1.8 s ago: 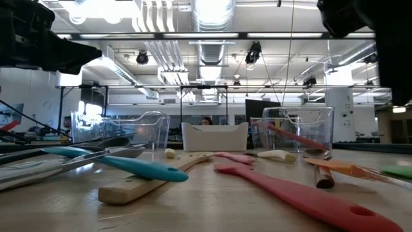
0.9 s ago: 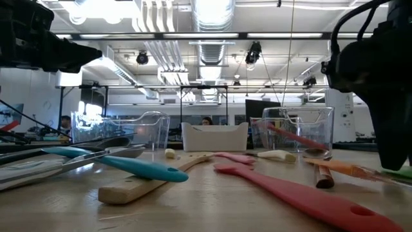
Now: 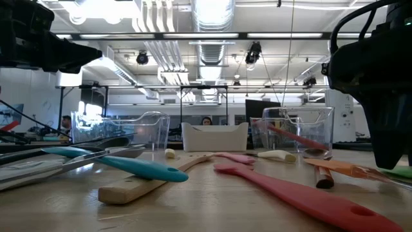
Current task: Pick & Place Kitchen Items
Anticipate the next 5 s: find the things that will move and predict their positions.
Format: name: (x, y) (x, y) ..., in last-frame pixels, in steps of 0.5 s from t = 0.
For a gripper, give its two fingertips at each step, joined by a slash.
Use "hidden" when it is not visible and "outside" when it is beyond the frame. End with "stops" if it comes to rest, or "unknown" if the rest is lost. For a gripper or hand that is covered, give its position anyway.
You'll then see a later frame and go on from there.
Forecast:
robot's right gripper: (396, 190)/outside (396, 184)/outside (364, 130)/(376, 130) (403, 149)/(402, 135) outside (367, 90)/(372, 95) (403, 115)/(397, 111) outside/(409, 141) outside (405, 208)/(408, 192) (403, 198)/(407, 193)

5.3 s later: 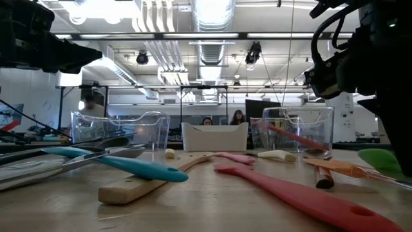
green silicone spatula: (396, 168) (398, 155) (386, 100) (362, 83) (304, 46) (238, 11) (205, 9) (198, 6) (197, 6) (188, 9) (165, 21)
robot's left gripper: (101, 56)/(97, 54) (102, 53)/(97, 52) (102, 49)/(98, 45) (102, 49)/(98, 44) (103, 44)/(99, 37) (111, 33)/(97, 15) (140, 12)/outside outside outside outside (166, 31)/(166, 30)
robot's right gripper: outside (408, 152)/(408, 152) (355, 99)/(355, 99) (320, 71)/(320, 71) (272, 21)/(272, 21) outside outside outside outside outside (242, 5)/(247, 10)

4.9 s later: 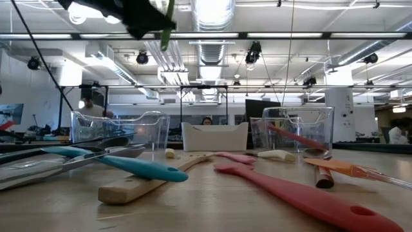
green silicone spatula: (170, 13) (147, 54) (134, 84) (131, 99) (127, 113) (127, 120) (126, 136) (126, 143) (126, 147) stops
robot's left gripper: (175, 19)/(175, 17) (140, 68)/(141, 68) (120, 88)/(120, 89) (118, 101)/(118, 102) (109, 114)/(109, 115) (107, 124)/(107, 124) (105, 139)/(104, 139) (113, 136)/(113, 138) (109, 118)/(108, 120) (115, 80)/(117, 78) (62, 100)/(62, 99)
robot's right gripper: outside (258, 55)/(262, 57) (264, 91)/(268, 91) (269, 91)/(272, 91) (271, 93)/(274, 93) (268, 90)/(271, 90) stops

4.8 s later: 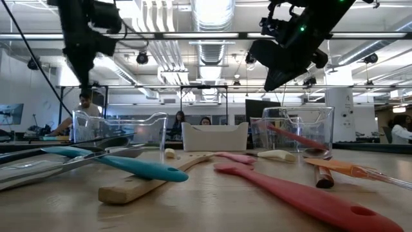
green silicone spatula: (126, 148) (127, 148) (129, 148) (132, 148) (138, 148) stops
clear plastic bin: (120, 133) (123, 133) (125, 133) (129, 133) (134, 133) stops
cream-handled knife: (170, 153) (170, 153) (170, 153) (169, 153) (164, 152) stops
robot's left gripper: (85, 82)/(85, 80) (76, 111)/(77, 113) (80, 119)/(80, 122) (71, 108)/(72, 113) (86, 112)/(88, 116) (74, 100)/(75, 104) (116, 73)/(118, 70) (139, 90)/(139, 88) (147, 113)/(148, 114) (143, 124)/(143, 125) (140, 140)/(139, 142)

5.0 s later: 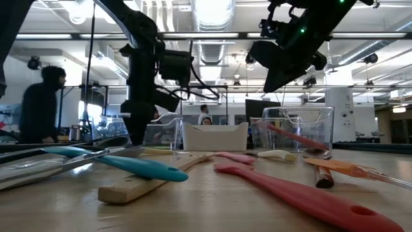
cream-handled knife: (161, 151) (160, 151) (167, 131) (179, 98) (191, 64) (191, 18) (179, 13) (180, 10) (182, 10) (184, 12) (184, 16)
robot's left gripper: (140, 140)/(139, 142) (141, 147)/(140, 148) (144, 144)/(143, 145) (159, 99)/(159, 99) (186, 62)/(187, 61) (193, 19)/(192, 14) (185, 14)/(182, 8) (187, 6)/(184, 1) (190, 9)/(187, 3) stops
robot's right gripper: (266, 91)/(268, 91) (266, 91)/(269, 91) (266, 91)/(269, 91) (267, 91)/(269, 91) (268, 76)/(270, 75) (260, 30)/(262, 31) outside outside outside/(199, 1) (173, 3)/(179, 12) (176, 8)/(178, 10)

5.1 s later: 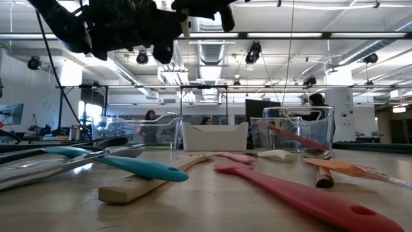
cream-handled knife: (184, 17) (217, 26) (222, 62) (221, 89) (219, 113) (215, 123) (212, 130) hidden hidden hidden hidden
robot's left gripper: (191, 15)/(187, 8) (193, 36)/(186, 14) (183, 27)/(171, 5) (174, 14)/outside (156, 23)/(143, 4) (155, 25)/(143, 6) (155, 25)/(143, 6) (155, 25)/(143, 6) (155, 26)/(143, 6) (156, 30)/(144, 10) (155, 34)/(144, 13)
robot's right gripper: (177, 9)/(179, 11) (208, 27)/(210, 29) (218, 67)/(220, 68) (213, 100)/(214, 100) (214, 121)/(216, 121) (217, 133)/(218, 133) (217, 137)/(221, 137) (214, 121)/(220, 121) (213, 69)/(217, 71) (240, 17)/(241, 20) (284, 10)/(284, 11)

